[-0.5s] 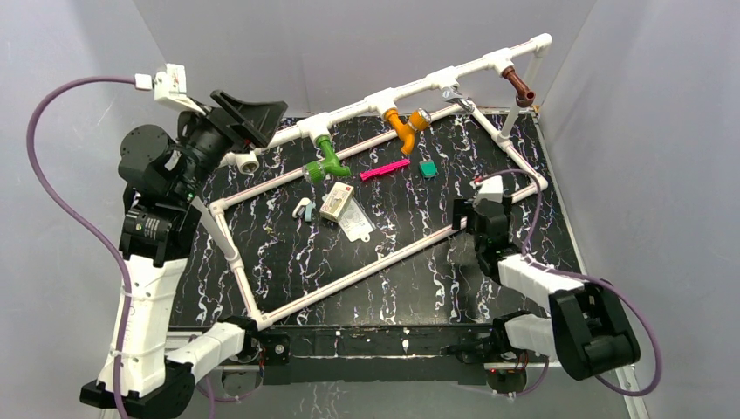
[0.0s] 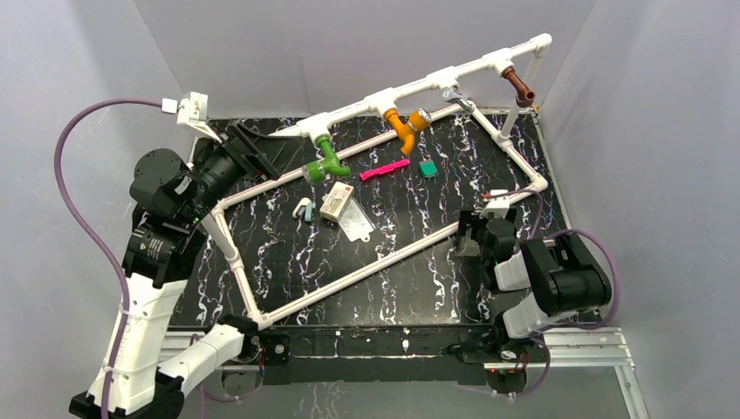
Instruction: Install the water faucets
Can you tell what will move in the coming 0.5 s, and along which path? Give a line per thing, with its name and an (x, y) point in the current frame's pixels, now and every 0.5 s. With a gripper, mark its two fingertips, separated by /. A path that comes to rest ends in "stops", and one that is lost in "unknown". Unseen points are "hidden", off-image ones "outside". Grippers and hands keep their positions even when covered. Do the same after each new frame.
robot's left gripper: (283, 137)/(303, 137) (277, 151)/(295, 160)

